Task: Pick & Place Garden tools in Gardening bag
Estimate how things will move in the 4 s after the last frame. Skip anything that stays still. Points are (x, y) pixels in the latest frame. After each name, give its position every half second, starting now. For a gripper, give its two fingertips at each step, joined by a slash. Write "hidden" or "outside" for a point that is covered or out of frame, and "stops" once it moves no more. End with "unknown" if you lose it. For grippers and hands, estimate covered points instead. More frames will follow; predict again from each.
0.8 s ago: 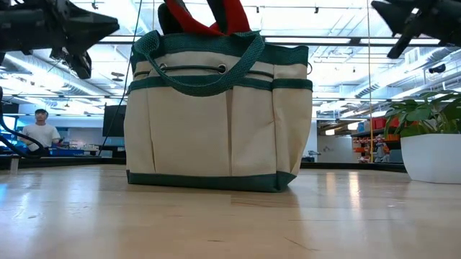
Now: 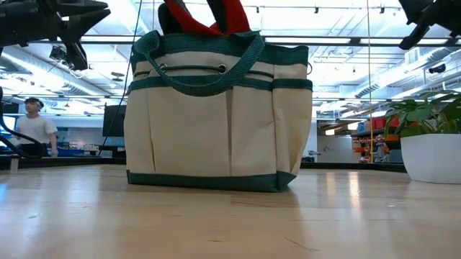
robot's left gripper: (108, 10)/(106, 5) (114, 20)/(113, 15) stops

